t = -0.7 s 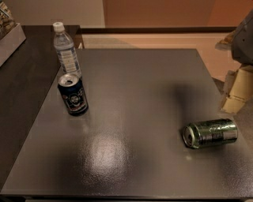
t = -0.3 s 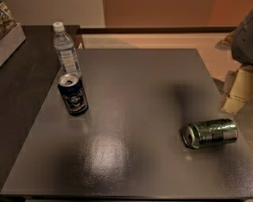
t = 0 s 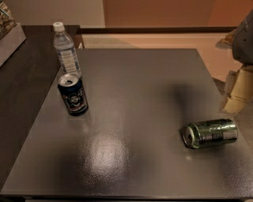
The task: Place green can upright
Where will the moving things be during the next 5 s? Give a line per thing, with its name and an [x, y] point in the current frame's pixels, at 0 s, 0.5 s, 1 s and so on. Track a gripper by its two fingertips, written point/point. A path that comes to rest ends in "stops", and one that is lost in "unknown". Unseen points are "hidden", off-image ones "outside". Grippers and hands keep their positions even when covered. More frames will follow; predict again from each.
green can: [210, 133] [210, 133] [210, 133] [210, 133] [210, 133] [210, 133] [210, 133] [211, 134] [210, 126] [206, 112] [198, 102]
robot gripper: [227, 115]/[217, 45] [227, 128]/[210, 53] [225, 142]/[201, 67] [221, 156]/[191, 85] [220, 165]/[188, 95] [219, 168]/[190, 100] [211, 161]/[192, 112] [204, 152]/[194, 124] [202, 142]/[194, 117] [197, 126]/[190, 102] [189, 114]/[185, 90]

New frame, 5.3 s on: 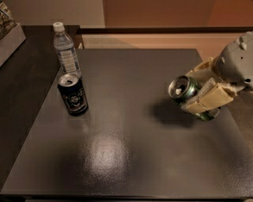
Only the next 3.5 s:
green can: [194, 98] [186, 98] [181, 99] [180, 101] [179, 105] [178, 108] stops
robot gripper: [184, 108]/[182, 84] [177, 105]/[182, 83] [174, 104]/[183, 83] [174, 106]/[182, 86] [175, 112]/[182, 92] [175, 115]/[181, 96] stops

